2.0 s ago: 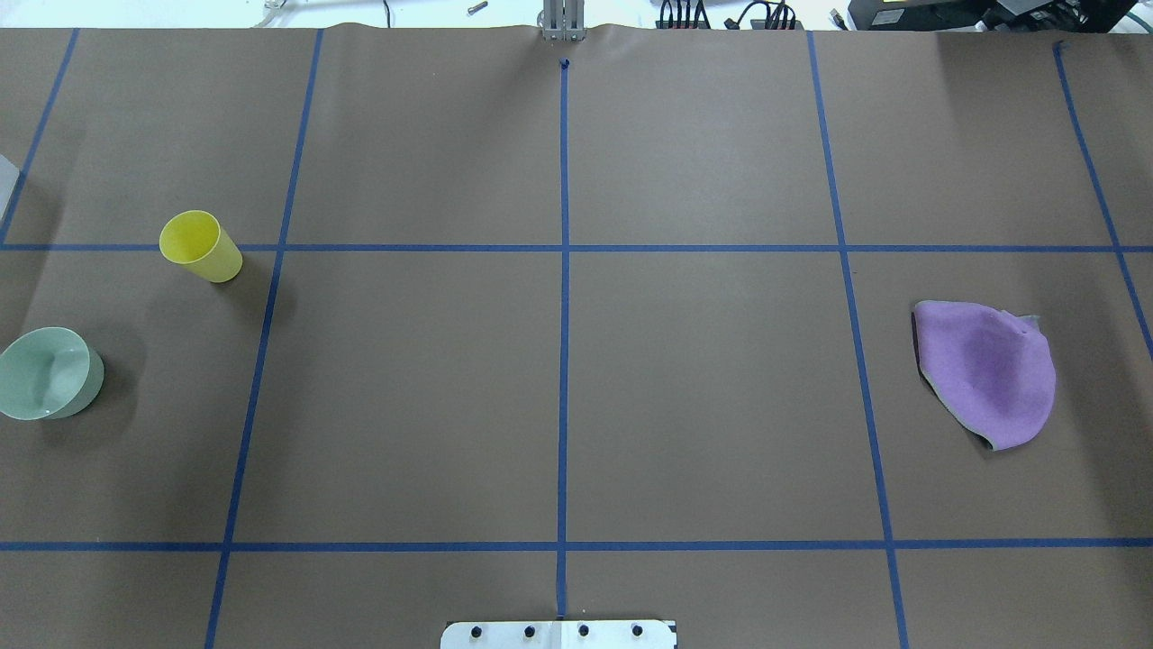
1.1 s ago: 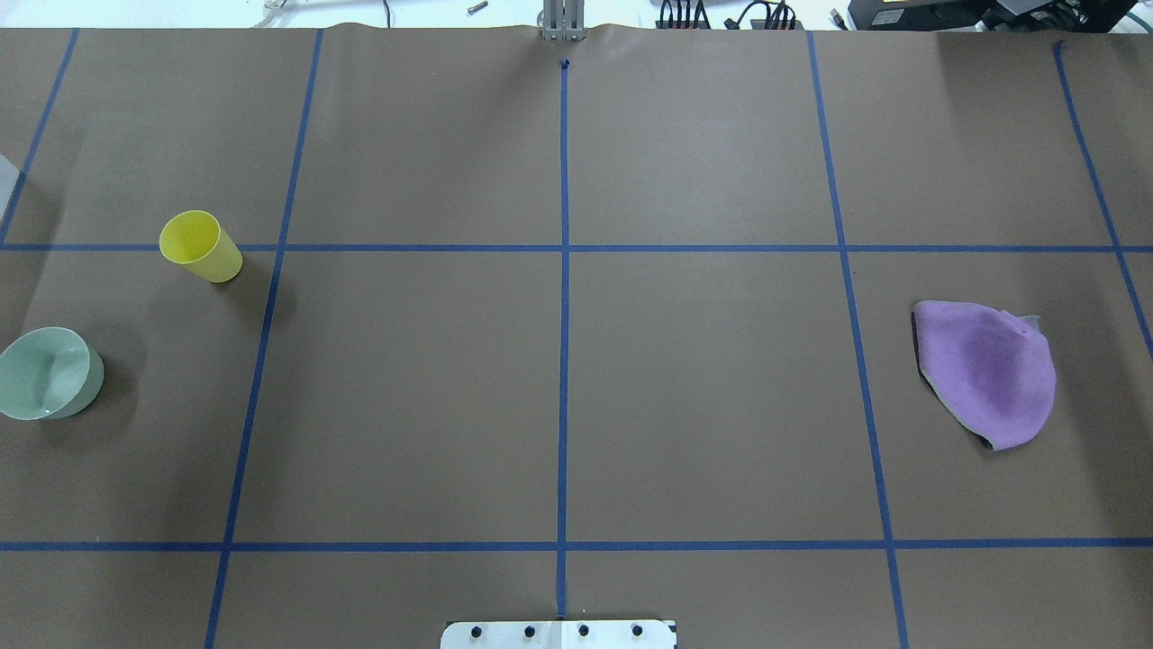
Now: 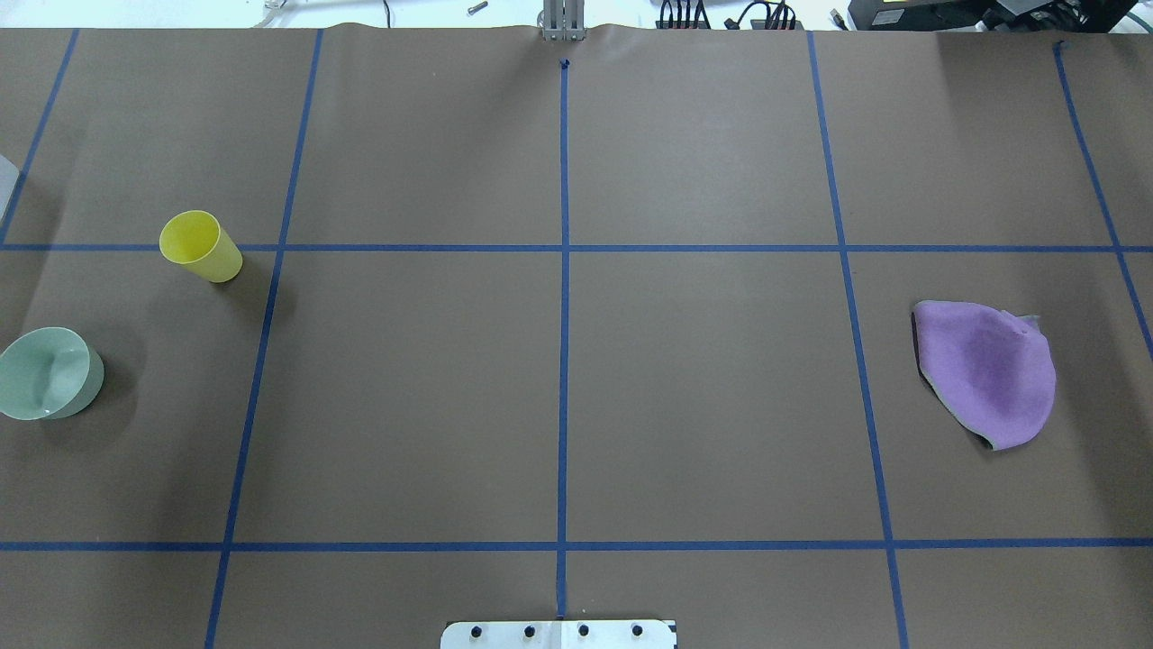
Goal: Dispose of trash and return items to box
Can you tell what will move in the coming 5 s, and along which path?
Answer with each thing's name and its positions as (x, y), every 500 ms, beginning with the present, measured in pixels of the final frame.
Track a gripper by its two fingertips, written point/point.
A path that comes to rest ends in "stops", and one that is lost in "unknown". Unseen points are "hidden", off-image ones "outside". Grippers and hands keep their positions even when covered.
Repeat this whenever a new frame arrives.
yellow cup: (200, 245) (200, 245) (200, 245) (200, 245) (200, 245) (200, 245) (200, 246) (201, 258) (144, 230) (68, 195) hidden
left gripper: outside outside outside (86, 202)/(12, 222) (151, 209)/(85, 229) (182, 230)/(123, 248) (196, 255)/(156, 269) (178, 263)/(169, 265) (119, 237)/(110, 239) (40, 202)/(31, 206) outside

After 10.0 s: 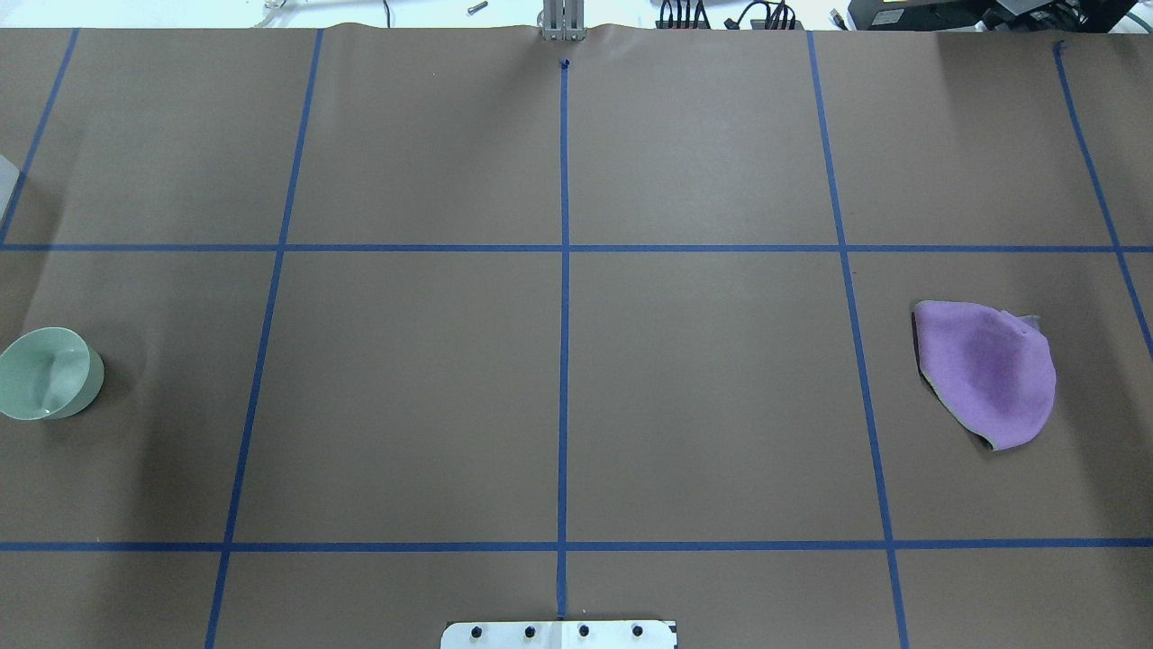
pale green bowl: (49, 373) (49, 373) (49, 373) (49, 373) (47, 374) (43, 363) (30, 268) hidden hidden hidden hidden
left gripper: outside (36, 330)/(0, 335) (36, 362)/(1, 370) (36, 380)/(13, 386) (25, 386)/(10, 390) (16, 391)/(7, 393) outside outside outside outside outside

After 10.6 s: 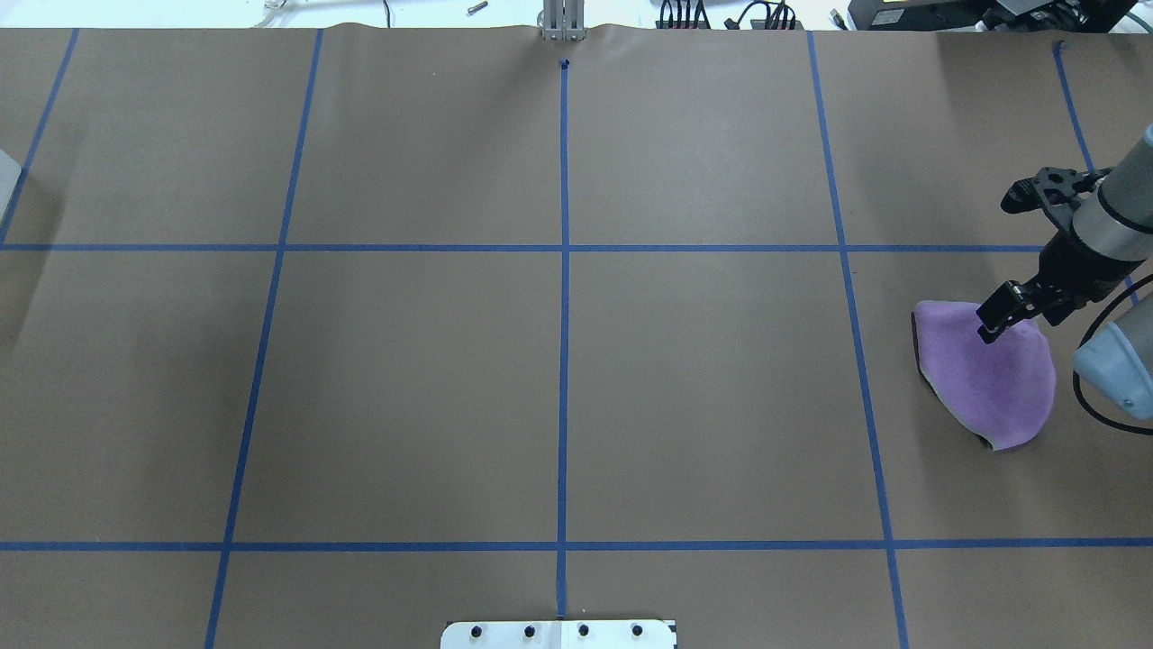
purple cloth: (987, 370) (987, 369) (1006, 349) (1069, 313) (1146, 306) hidden hidden hidden hidden hidden hidden
right gripper: (984, 337)/(1027, 315) (987, 344)/(1021, 326) (1028, 318)/(1035, 314) (1072, 285)/(1079, 281) outside outside outside outside outside outside outside

